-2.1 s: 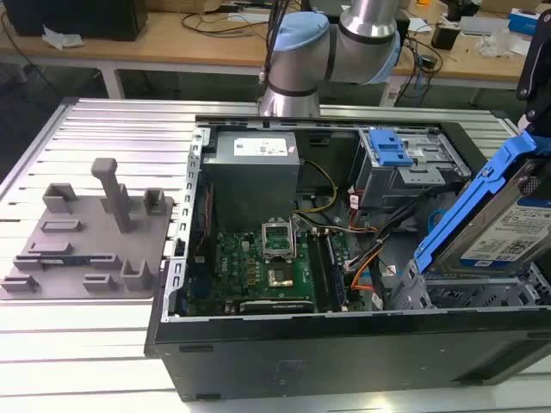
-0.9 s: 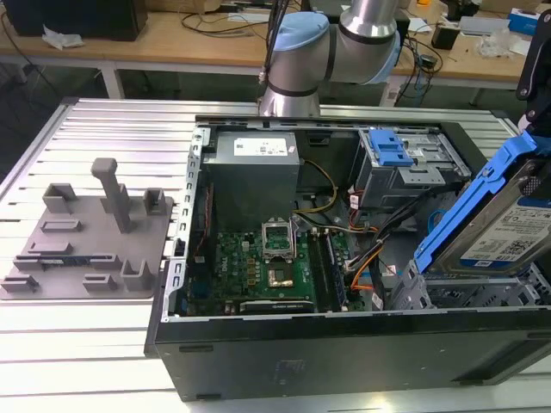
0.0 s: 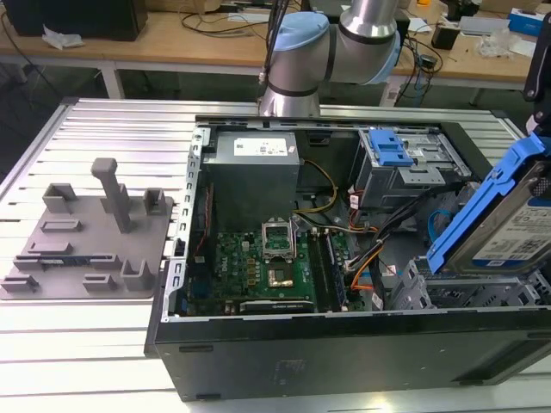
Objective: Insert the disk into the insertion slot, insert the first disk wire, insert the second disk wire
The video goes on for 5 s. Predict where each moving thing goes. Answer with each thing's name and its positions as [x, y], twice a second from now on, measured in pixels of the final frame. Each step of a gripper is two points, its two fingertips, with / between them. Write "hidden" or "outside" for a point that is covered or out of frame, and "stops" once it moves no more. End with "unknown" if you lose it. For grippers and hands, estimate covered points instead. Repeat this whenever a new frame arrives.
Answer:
hard drive in blue caddy: [525, 212] [532, 210] [535, 208] [534, 207] [532, 205] [529, 202] [526, 198] [522, 196] stops
gripper: [526, 167]/[546, 192] [535, 166]/outside [531, 163]/outside [530, 162]/[549, 187] [530, 162]/[549, 187] [527, 162]/[546, 187] [523, 159]/[541, 183] [517, 154]/[535, 178] [514, 153]/[531, 176] stops

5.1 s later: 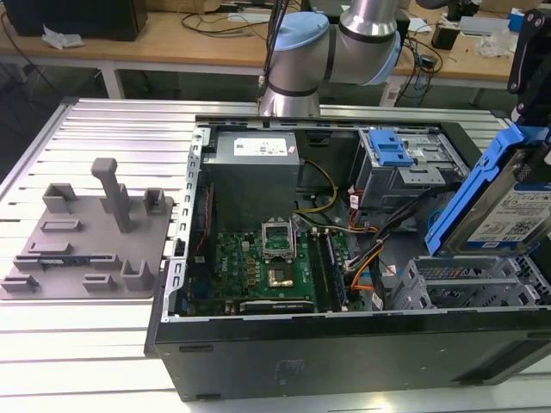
hard drive in blue caddy: [518, 194] [517, 196] [515, 199] [514, 200] [513, 202] [512, 205] [511, 206] [510, 209] [508, 212] [507, 215] [505, 218]
gripper: [512, 154]/[530, 177] [512, 156]/[529, 178] [509, 159]/[526, 182] [507, 162]/[524, 185] [506, 164]/[522, 187] [505, 166]/[521, 189] [504, 168]/[520, 191] [503, 171]/[519, 194] [502, 174]/[518, 197] [500, 177]/[517, 200] [499, 180]/[516, 203]

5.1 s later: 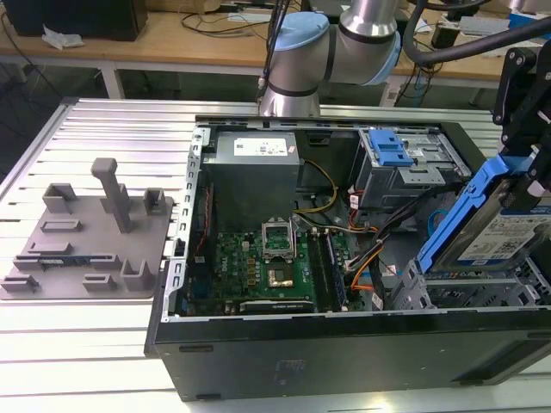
hard drive in blue caddy: [504, 219] [501, 223] [499, 228] [496, 231] [486, 243] [476, 255] [466, 267] [456, 279] [446, 292] [437, 304] [437, 304]
gripper: [499, 181]/[516, 204] [497, 186]/[512, 209] [493, 191]/[509, 214] [490, 196]/[505, 219] [485, 206]/[499, 229] [479, 216]/[493, 239] [476, 212]/[496, 246] [476, 213]/[497, 247] stops

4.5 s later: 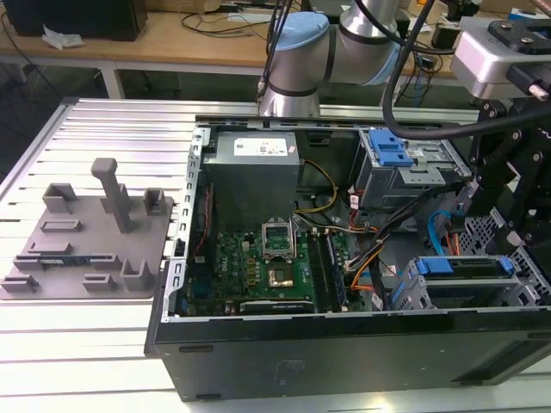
gripper: [477, 215]/[499, 250] [478, 216]/[500, 250] [475, 211]/[496, 244] [469, 201]/[490, 230] [475, 209]/[500, 236] [474, 205]/[500, 229] [465, 188]/[489, 208] [460, 175]/[483, 192] [470, 173]/[494, 190] [484, 176]/[509, 191] [484, 179]/[507, 194]

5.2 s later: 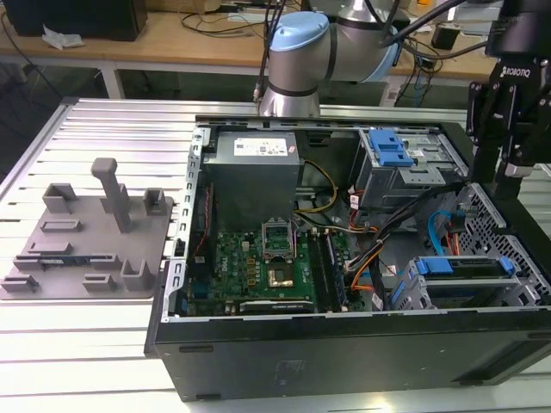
gripper: [482, 181]/[504, 196] [483, 182]/[504, 195] [482, 181]/[502, 194] [476, 178]/[494, 190] [471, 182]/[488, 194] [467, 190]/[484, 202] [465, 195]/[482, 207] [469, 201]/[476, 207] [468, 202]/[475, 208] stops

